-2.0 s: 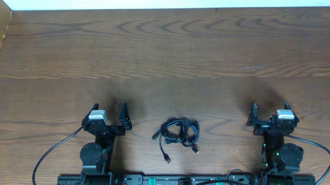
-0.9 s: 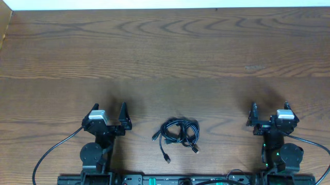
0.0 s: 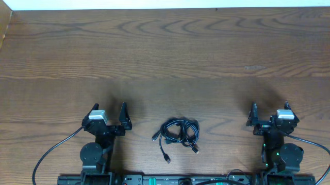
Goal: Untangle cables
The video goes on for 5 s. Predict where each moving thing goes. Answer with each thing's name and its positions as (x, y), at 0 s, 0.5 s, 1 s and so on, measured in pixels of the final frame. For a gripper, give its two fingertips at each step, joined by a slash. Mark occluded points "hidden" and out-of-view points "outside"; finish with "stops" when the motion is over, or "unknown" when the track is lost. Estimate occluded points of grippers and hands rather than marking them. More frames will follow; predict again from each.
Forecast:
robot's left gripper: (100, 103)/(126, 103) (100, 103)/(126, 103) (100, 103)/(126, 103) (99, 103)/(126, 103) (100, 103)/(126, 104) (102, 105)/(127, 105) (104, 102)/(129, 101) (105, 103)/(130, 102) (112, 102)/(135, 102) (139, 103)/(160, 115) (151, 109)/(168, 126)

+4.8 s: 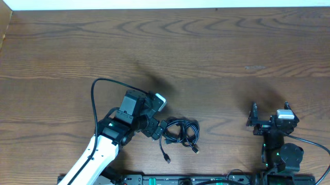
robot's left gripper: (150, 107)/(168, 124) (149, 120)/(166, 136) (147, 128)/(164, 143) (147, 129)/(164, 144) (147, 130)/(163, 145) (158, 133)/(170, 153) (159, 121)/(175, 139) (158, 120)/(175, 135) (160, 122)/(177, 137) (162, 125)/(174, 134) (169, 129)/(170, 129)

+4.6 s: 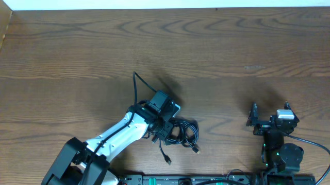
tangled black cable bundle: (179, 135) (183, 129) (186, 123) (189, 121) (195, 120) (197, 118) (196, 112) (195, 107) (206, 122) (207, 120) (206, 116)
robot's left gripper: (163, 126)/(172, 133) (170, 127)/(171, 128) (176, 106)/(177, 108) (176, 107)/(177, 108) (187, 103)/(188, 105) (189, 103)/(190, 104) (179, 90)/(180, 92) (181, 93)/(182, 94) (194, 107)/(195, 108) (196, 105)/(197, 107) (197, 104)/(198, 106)
robot's right gripper: (253, 103)/(283, 103) (253, 103)/(283, 103) (253, 103)/(283, 103) (253, 103)/(283, 103) (244, 103)/(271, 100) (239, 107)/(263, 99) (228, 117)/(248, 99) (226, 125)/(242, 99) (226, 127)/(235, 108) (228, 123)/(230, 120) (228, 124)/(228, 124)

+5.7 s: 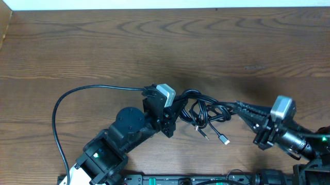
tangled black cable bundle: (205, 110) (202, 107) (198, 105) (208, 115) (217, 112) (225, 107) (227, 97) (223, 98) (222, 100) stops
robot's left gripper: (186, 99)/(187, 100) (185, 98)/(186, 99) (181, 95)/(182, 96) (197, 103)/(198, 105) (215, 105)/(216, 107) (212, 102)/(215, 109) (189, 86)/(211, 114) (200, 93)/(217, 121) (199, 97)/(216, 112) (209, 99)/(211, 101) (209, 97)/(210, 97)
robot's right gripper: (236, 105)/(236, 105) (240, 102)/(240, 102) (227, 120)/(242, 98) (225, 127)/(238, 102) (227, 125)/(234, 111) (237, 109)/(237, 109) (240, 101)/(240, 101) (238, 104)/(238, 104) (237, 106)/(237, 106) (235, 109)/(235, 109) (231, 116)/(236, 106)

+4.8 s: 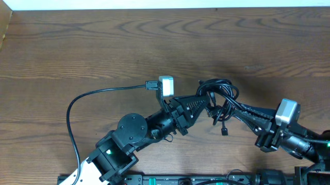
tangled black cable bundle: (221, 100) (222, 101) (223, 102) (219, 101) (212, 95) (213, 94) (218, 98) (222, 100) (217, 99) (209, 91) (210, 91)
robot's left gripper: (210, 98)/(211, 99) (209, 96)/(210, 97) (212, 98)/(213, 99) (208, 95)/(208, 96) (192, 86)/(193, 87) (188, 84)/(189, 84) (200, 90)/(201, 91) (208, 97)/(209, 98) (202, 92)/(203, 93) (188, 83)/(189, 83) (189, 85)/(190, 85)
robot's right gripper: (235, 109)/(235, 109) (229, 120)/(236, 106) (230, 119)/(236, 106) (233, 111)/(233, 111) (234, 109)/(234, 109) (231, 111)/(252, 90) (226, 126)/(238, 101) (232, 114)/(232, 114) (232, 114)/(232, 114) (235, 108)/(237, 105) (224, 128)/(241, 97)

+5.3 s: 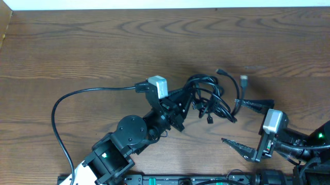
tangled black cable bundle: (214, 96) (218, 99) (221, 103) (220, 105) (212, 102) (217, 102) (218, 100) (212, 96) (215, 102) (224, 115) (224, 121)
robot's left gripper: (196, 89)/(197, 90) (203, 96)/(204, 96) (209, 102)/(210, 103) (203, 97)/(203, 98) (190, 97)/(191, 97) (194, 95)/(194, 95) (206, 99)/(207, 100) (192, 90)/(193, 91) (200, 99)/(201, 99) (212, 112)/(212, 113) (209, 113)/(210, 114)
robot's right gripper: (223, 138)/(235, 103) (225, 132)/(234, 108) (229, 122)/(230, 119) (230, 120)/(230, 120) (235, 107)/(235, 107) (247, 102)/(247, 102) (238, 108)/(260, 103) (227, 124)/(247, 107) (230, 116)/(254, 98) (249, 109)/(279, 105) (253, 114)/(283, 115)

